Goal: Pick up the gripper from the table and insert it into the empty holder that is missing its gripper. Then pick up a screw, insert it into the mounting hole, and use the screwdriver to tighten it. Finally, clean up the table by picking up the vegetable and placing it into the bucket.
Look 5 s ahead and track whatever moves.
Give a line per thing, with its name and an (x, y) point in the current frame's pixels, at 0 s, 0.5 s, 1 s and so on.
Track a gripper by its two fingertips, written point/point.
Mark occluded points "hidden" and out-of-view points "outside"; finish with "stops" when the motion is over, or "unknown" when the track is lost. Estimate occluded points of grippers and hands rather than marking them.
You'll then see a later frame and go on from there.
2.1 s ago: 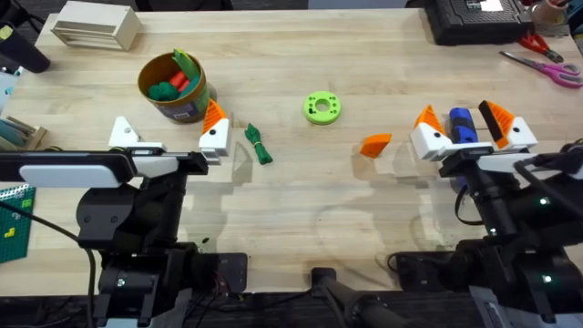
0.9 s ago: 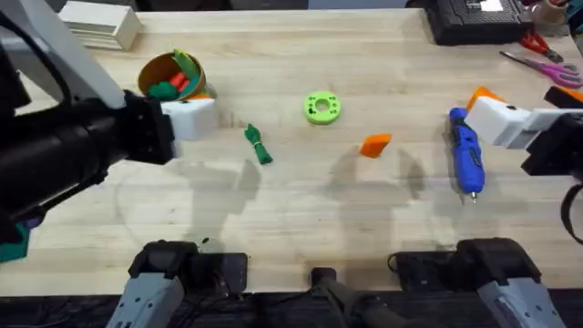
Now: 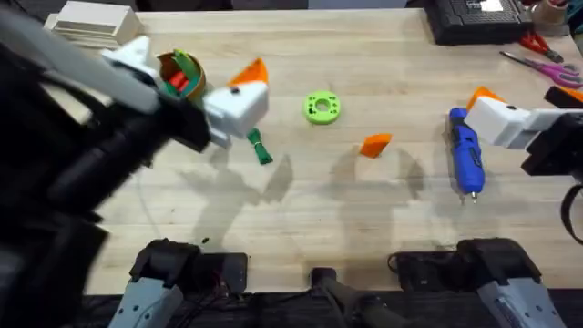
orange gripper finger piece: (374, 145) (374, 145) (374, 145) (374, 145) (374, 145) (374, 145) (374, 145) (374, 145) (374, 145) (381, 130) (351, 111)
left gripper: (147, 37)/(261, 57) (180, 80)/(281, 112) (187, 92)/(281, 120) (213, 112)/(290, 144) (214, 112)/(290, 145) (218, 113)/(293, 149) (224, 115)/(298, 155) (230, 117)/(302, 161) stops
right gripper: (482, 87)/(550, 87) (482, 87)/(550, 87) (482, 87)/(550, 87) (482, 87)/(550, 87) (482, 87)/(550, 87) (481, 88)/(549, 90) (445, 114)/(495, 106) (386, 154)/(407, 132) (371, 157)/(384, 132) (379, 136)/(384, 125) (353, 114)/(356, 104)

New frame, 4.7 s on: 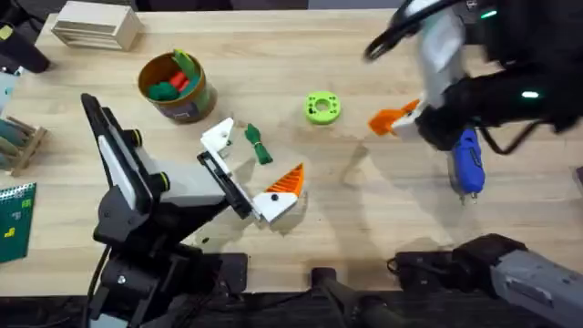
orange gripper finger piece: (385, 121) (329, 104) (270, 116) (253, 134) (251, 134) (247, 131) (238, 134) (229, 129) (229, 129) (240, 135) (240, 135)
left gripper: (231, 118)/(302, 162) (231, 118)/(302, 162) (231, 118)/(302, 162) (231, 117)/(302, 161) (231, 117)/(302, 163) (230, 117)/(302, 161) (227, 117)/(300, 159) (218, 114)/(293, 149) (218, 114)/(292, 149) (266, 123)/(302, 162) (267, 125)/(303, 163)
right gripper: (384, 126)/(389, 115) (332, 106)/(334, 97) (269, 117)/(272, 120) (250, 133)/(255, 140) (248, 131)/(253, 140) (246, 127)/(251, 135) (234, 128)/(240, 138) (224, 122)/(230, 132) (223, 121)/(230, 132) (230, 111)/(250, 129) (258, 64)/(271, 87)

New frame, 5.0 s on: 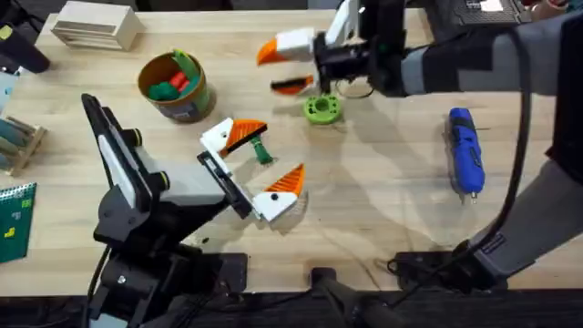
right gripper: (258, 64)/(271, 87) (287, 52)/(311, 65) (297, 119)/(321, 112) (305, 115)/(319, 114) (308, 111)/(313, 113) (308, 110)/(312, 113) (307, 104)/(312, 107) (305, 86)/(310, 88) (259, 109)/(264, 112) (222, 129)/(227, 132) (222, 131)/(226, 133)

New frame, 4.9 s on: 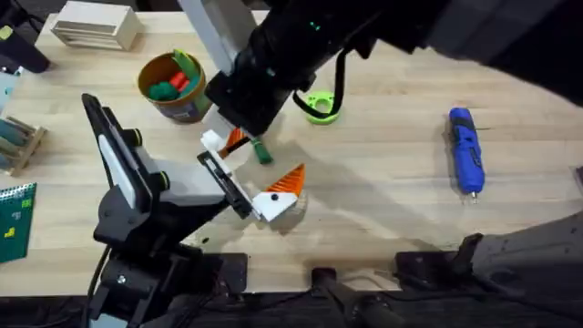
right gripper: (221, 130)/(226, 133) (222, 132)/(227, 135) (223, 133)/(228, 136) (223, 133)/(228, 135) (224, 132)/(228, 135) (225, 134)/(229, 137) (226, 136)/(231, 138) (224, 131)/(235, 136) (229, 121)/(248, 129) (234, 120)/(253, 128) (221, 133)/(239, 139)

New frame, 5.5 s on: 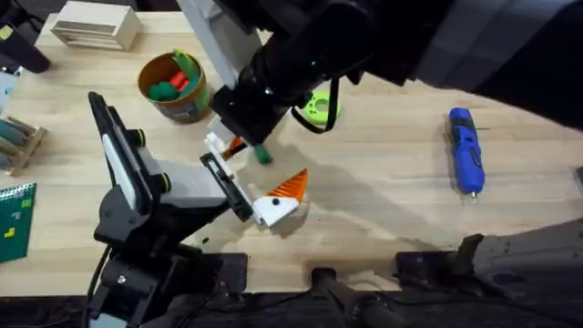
orange gripper finger piece: (243, 138) (243, 138) (243, 138) (243, 138) (243, 137) (243, 136) (242, 136) (250, 143) (261, 154) stops
small black screw: hidden hidden hidden hidden hidden hidden (227, 136) (233, 144) (243, 157) stops
left gripper: (271, 128)/(307, 168) (271, 128)/(307, 168) (271, 128)/(307, 168) (271, 128)/(307, 168) (271, 128)/(307, 167) (271, 128)/(306, 167) (271, 127)/(306, 167) (276, 133)/(298, 158) (285, 143)/(287, 146) stops
right gripper: (223, 133)/(236, 138) (224, 135)/(233, 139) (224, 136)/(231, 139) (225, 136)/(232, 139) (226, 134)/(236, 136) (225, 131)/(245, 129) (261, 133)/(287, 122) (325, 149)/(357, 124) (355, 156)/(392, 131) (387, 135)/(426, 120) (420, 114)/(460, 108)

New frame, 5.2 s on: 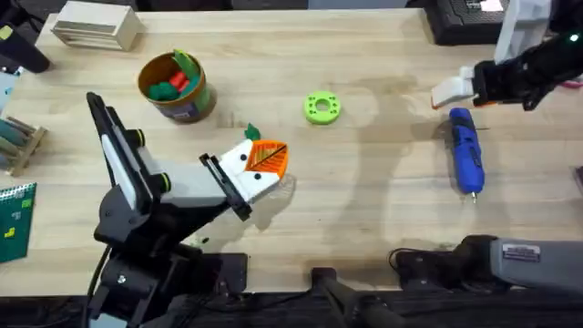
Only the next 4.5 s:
blue electric screwdriver: (466, 152) (466, 152) (466, 152) (476, 140) (492, 84) (372, 60) (273, 43) (256, 54) (240, 65) (233, 69)
right gripper: (433, 106)/(474, 104) (438, 129)/(479, 130) (439, 137)/(479, 139) (459, 124)/(484, 124) (477, 64)/(491, 54) (355, 35)/(369, 24) (254, 17)/(267, 2) (236, 38)/(252, 12) (218, 59)/(236, 22) (211, 67)/(230, 26)

